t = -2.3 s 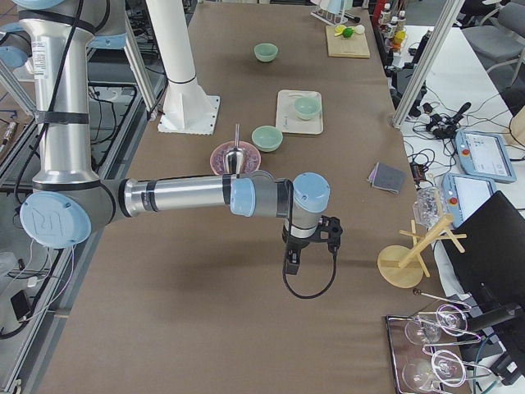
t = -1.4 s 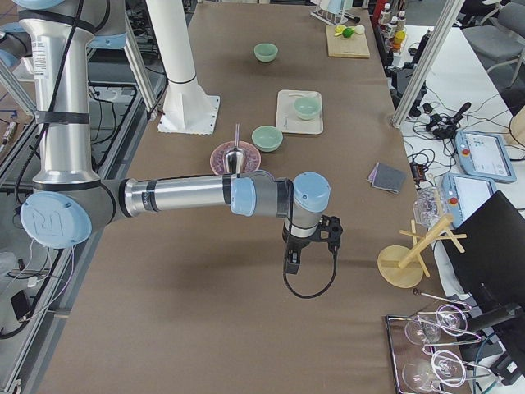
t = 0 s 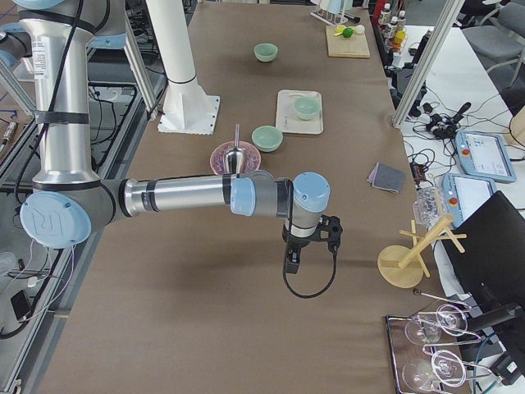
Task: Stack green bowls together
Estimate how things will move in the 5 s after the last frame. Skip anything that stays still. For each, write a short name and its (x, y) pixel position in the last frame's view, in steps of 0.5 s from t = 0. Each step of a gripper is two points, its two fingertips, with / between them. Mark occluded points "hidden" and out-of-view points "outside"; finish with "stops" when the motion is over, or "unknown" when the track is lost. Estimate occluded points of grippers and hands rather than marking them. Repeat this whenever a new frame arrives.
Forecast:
robot's left gripper: outside outside outside outside outside/(295, 2) (298, 6)/(298, 13) (293, 24)/(294, 31) (283, 34)/(283, 40) (275, 38)/(275, 44) (271, 41)/(270, 46) (269, 44)/(269, 47)
robot's right gripper: (292, 240)/(290, 268) (293, 240)/(290, 268) (293, 240)/(290, 268) (293, 240)/(290, 268) (294, 237)/(291, 265) (298, 226)/(296, 252) (300, 220)/(299, 245) (299, 214)/(299, 239) (300, 211)/(299, 235) stops

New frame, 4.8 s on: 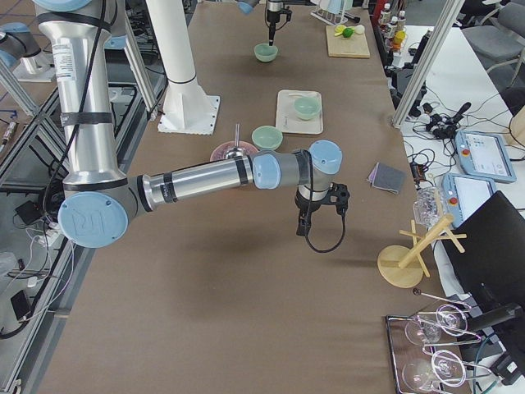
green bowl: (266, 53) (266, 53) (267, 54) (267, 53) (267, 50) (272, 49) (280, 50) (288, 51) (293, 54) (299, 57) (303, 60)
robot's left gripper: (270, 43)/(269, 46) (269, 45)/(268, 47) (268, 46)/(267, 47) (267, 46)/(267, 47) (266, 42)/(266, 43) (274, 42)/(274, 42) (280, 42)/(280, 42) (286, 43)/(286, 43) (290, 44)/(290, 45) (298, 47)/(298, 48) (299, 52)/(300, 52)
robot's right gripper: (301, 209)/(300, 233) (301, 209)/(300, 233) (300, 209)/(300, 233) (301, 209)/(300, 233) (304, 205)/(304, 228) (312, 176)/(315, 198) (304, 145)/(313, 161) (293, 136)/(304, 148) (284, 137)/(296, 149) (281, 141)/(292, 152) (280, 142)/(291, 152)

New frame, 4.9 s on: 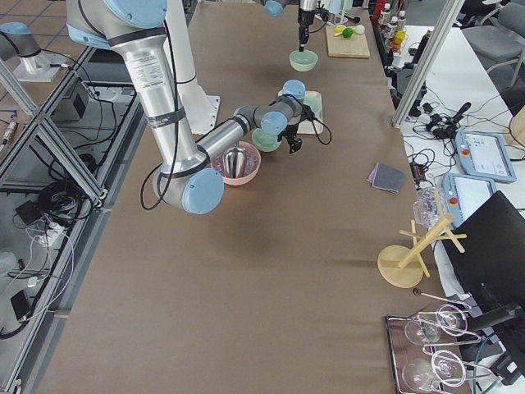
green bowl: (304, 60) (303, 61) (303, 61) (303, 62) (303, 62) (303, 62) (303, 62) (305, 62) (308, 66) (309, 73) (310, 80)
green bowl: (267, 138) (266, 138) (266, 137) (266, 137) (265, 137) (265, 137) (265, 136) (269, 132) (279, 126) (292, 125) (303, 124)
robot's left gripper: (299, 52)/(300, 52) (299, 53)/(299, 53) (299, 53)/(299, 53) (299, 53)/(299, 53) (299, 53)/(299, 53) (299, 53)/(299, 53) (299, 53)/(299, 53) (299, 53)/(299, 53) (303, 57)/(303, 57) (305, 64)/(305, 64) (303, 73)/(303, 73)
robot's right gripper: (280, 142)/(291, 152) (279, 142)/(289, 152) (278, 144)/(285, 151) (277, 141)/(284, 148) (275, 140)/(281, 147) (273, 141)/(279, 147) (275, 144)/(276, 144) (277, 140)/(277, 141) (283, 133)/(283, 134) (294, 131)/(294, 132) (305, 134)/(305, 135)

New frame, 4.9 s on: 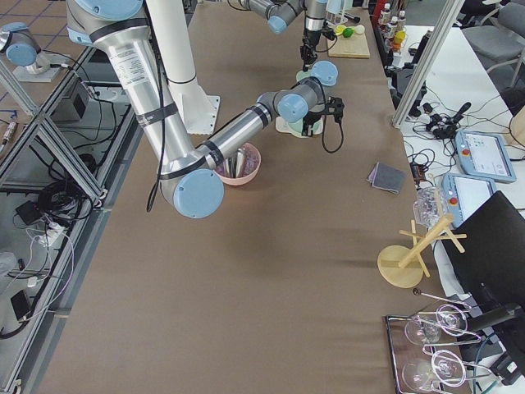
robot's left gripper: (304, 71)/(304, 72) (301, 81)/(302, 81) (303, 88)/(304, 88) (302, 89)/(302, 90) stops

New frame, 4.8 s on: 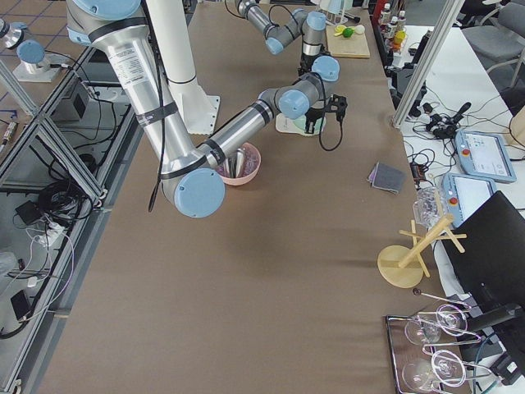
green bowl: (308, 121) (308, 121) (308, 121) (308, 121) (308, 121) (308, 120) (308, 120) (308, 119) (309, 112) (311, 105) (313, 100)
robot's left gripper: (302, 92)/(302, 93) (301, 93)/(302, 93) (301, 93)/(301, 93) (301, 93)/(301, 93) (301, 93)/(301, 93) (301, 93)/(301, 94) (301, 93)/(301, 94) (299, 87)/(304, 93) (299, 68)/(305, 76) (299, 50)/(303, 58) (298, 44)/(301, 52)
robot's right gripper: (307, 132)/(307, 132) (307, 132)/(307, 132) (307, 131)/(307, 132) (307, 132)/(307, 132) (307, 131)/(307, 132) (306, 131)/(306, 132) (306, 131)/(306, 132) (307, 130)/(306, 131) (305, 121)/(305, 121) (311, 109)/(311, 109) (316, 103)/(316, 104)

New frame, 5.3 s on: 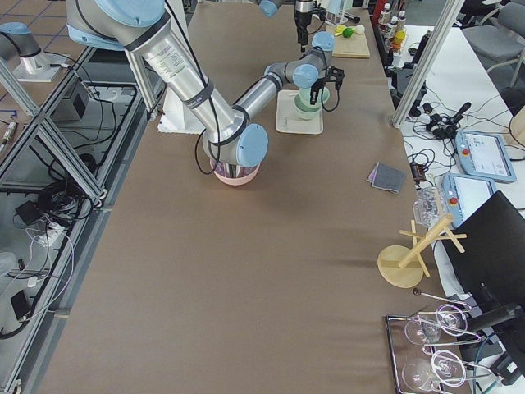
robot's left gripper: (298, 44)/(301, 52) (299, 44)/(302, 52) (299, 44)/(302, 53) (299, 45)/(302, 53) (298, 45)/(302, 54) (298, 46)/(302, 54) (299, 46)/(302, 54) (299, 46)/(302, 55) (299, 46)/(302, 55) (300, 45)/(303, 53) (305, 32)/(308, 39)
robot's right gripper: (312, 104)/(312, 104) (306, 105)/(306, 105) (306, 107)/(306, 107) (305, 107)/(305, 108) (306, 108)/(306, 108) (308, 109)/(308, 109) (308, 110)/(308, 111) (307, 110)/(307, 110) (304, 110)/(304, 113) (306, 101)/(304, 115) (315, 103)/(312, 120)

